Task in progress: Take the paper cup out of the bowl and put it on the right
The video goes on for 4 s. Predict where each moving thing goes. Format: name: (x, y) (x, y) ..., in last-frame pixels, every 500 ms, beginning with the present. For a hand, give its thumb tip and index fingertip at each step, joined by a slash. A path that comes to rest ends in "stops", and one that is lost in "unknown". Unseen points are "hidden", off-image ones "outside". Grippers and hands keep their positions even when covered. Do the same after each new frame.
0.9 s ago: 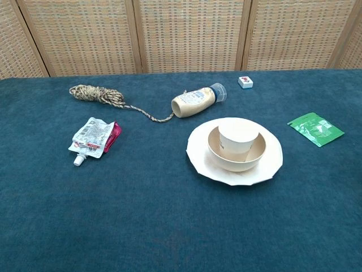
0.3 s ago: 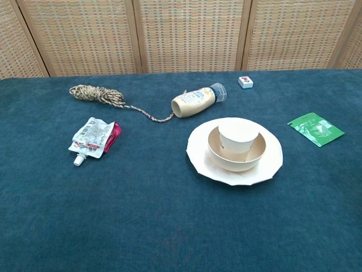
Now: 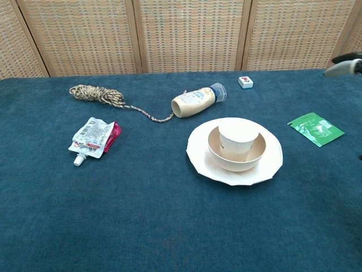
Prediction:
white paper cup: (238, 141) (238, 141) (238, 141) (238, 142) (248, 119) (285, 101) (335, 120) (353, 137) (354, 137)
five-fingered robot hand: (360, 158)/(325, 74) (275, 139)/(251, 92) (252, 143)/(233, 104) (246, 150)/(232, 116) (254, 127)/(243, 96) (289, 108)/(281, 77) (340, 127)/(332, 97) (360, 142)/(350, 102) (361, 139)/(350, 83)

